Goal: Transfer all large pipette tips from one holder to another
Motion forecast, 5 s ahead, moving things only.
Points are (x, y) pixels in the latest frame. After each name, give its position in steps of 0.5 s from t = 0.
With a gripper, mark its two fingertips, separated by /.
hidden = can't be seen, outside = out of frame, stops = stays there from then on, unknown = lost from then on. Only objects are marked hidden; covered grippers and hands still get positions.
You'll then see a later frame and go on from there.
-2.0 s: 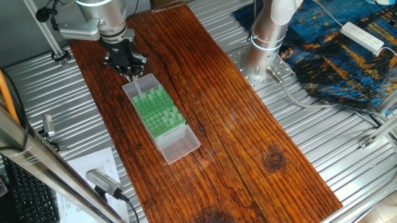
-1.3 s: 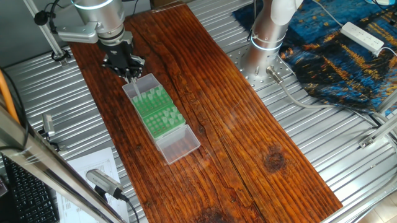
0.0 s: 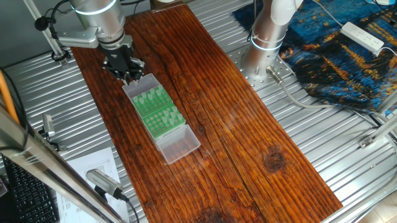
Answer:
gripper: (135, 84)/(129, 83) (137, 88)/(131, 87) (146, 100)/(140, 99) (151, 109)/(146, 107) (159, 113)/(154, 111) (163, 120)/(158, 117) (166, 120)/(161, 117) (164, 121)/(159, 119) stops

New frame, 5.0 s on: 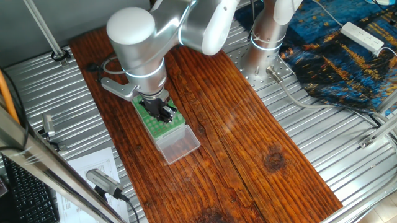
gripper: (164, 123)/(160, 121) (165, 124)/(160, 121) (165, 124)/(160, 121) (165, 124)/(160, 121) (166, 122)/(161, 120) (166, 123)/(161, 120) (165, 122)/(163, 121) (165, 121)/(163, 120) (165, 120)/(163, 119) (164, 119)/(162, 118) (161, 115)/(159, 114)

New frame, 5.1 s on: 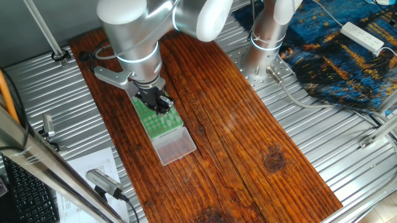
clear pipette tip: (163, 120) (163, 118) (160, 116) (157, 113) (154, 108) (151, 103) (152, 93) (156, 88) (158, 82) stops
gripper: (161, 115)/(159, 114) (161, 113)/(159, 112) (157, 111)/(155, 111) (153, 107)/(151, 106) (149, 102)/(147, 102) (146, 97)/(143, 96) (146, 86)/(143, 85) (151, 78)/(148, 77) (154, 74)/(152, 73) stops

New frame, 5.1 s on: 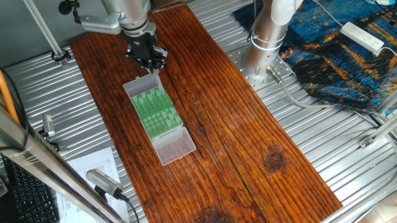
clear pipette tip: (158, 81) (158, 81) (158, 82) (158, 83) (160, 83) (160, 84) (160, 87) (163, 92) (163, 92) hidden hidden
gripper: (155, 72)/(153, 72) (155, 73)/(153, 73) (155, 74)/(153, 73) (156, 74)/(154, 74) (158, 74)/(155, 74) (157, 76)/(155, 75) (156, 78)/(154, 77) (158, 79)/(153, 78) (157, 88)/(152, 87) (158, 110)/(153, 108) (163, 122)/(158, 120)

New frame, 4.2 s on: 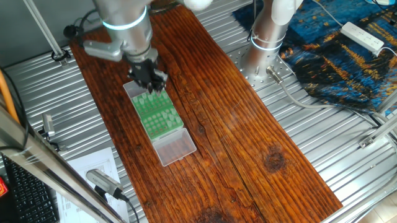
gripper: (157, 94)/(152, 93) (159, 116)/(154, 114) (166, 123)/(160, 122) (170, 128)/(165, 127) (171, 127)/(166, 126) stops

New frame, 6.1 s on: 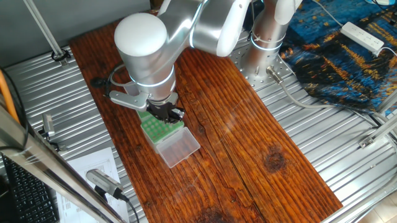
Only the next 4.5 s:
clear pipette tip: (171, 126) (167, 124) (164, 121) (161, 118) (158, 113) (154, 107) (151, 98) (149, 92) stops
gripper: (169, 123)/(167, 122) (166, 120)/(164, 119) (160, 113)/(158, 112) (155, 109)/(153, 108) (151, 104)/(149, 103) (147, 96)/(144, 96) (146, 86)/(143, 86) (143, 81)/(140, 81) stops

